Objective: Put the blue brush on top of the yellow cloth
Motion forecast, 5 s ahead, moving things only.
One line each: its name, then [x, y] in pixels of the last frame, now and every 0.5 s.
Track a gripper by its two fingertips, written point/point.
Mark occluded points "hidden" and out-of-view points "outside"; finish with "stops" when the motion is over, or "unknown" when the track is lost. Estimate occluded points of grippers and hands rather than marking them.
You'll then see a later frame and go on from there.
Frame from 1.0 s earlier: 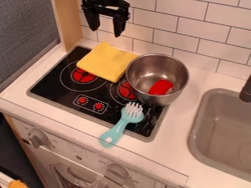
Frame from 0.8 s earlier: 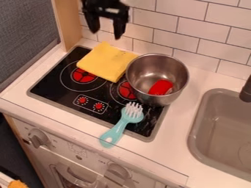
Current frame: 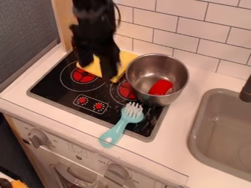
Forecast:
blue brush with white bristles: [123, 123] [123, 123] [124, 122] [116, 121] [110, 117] [115, 118] [116, 117] [85, 81] [96, 55] [112, 55] [118, 58]
black robot gripper: [85, 67]/[109, 80] [106, 104]/[132, 120] [123, 117]/[147, 134] [113, 115]/[137, 131] [101, 112]/[127, 126] [106, 116]/[125, 125] [108, 114]/[123, 120] [76, 78]/[92, 84] [90, 55]/[103, 58] [106, 52]/[119, 57] [101, 47]/[120, 54]

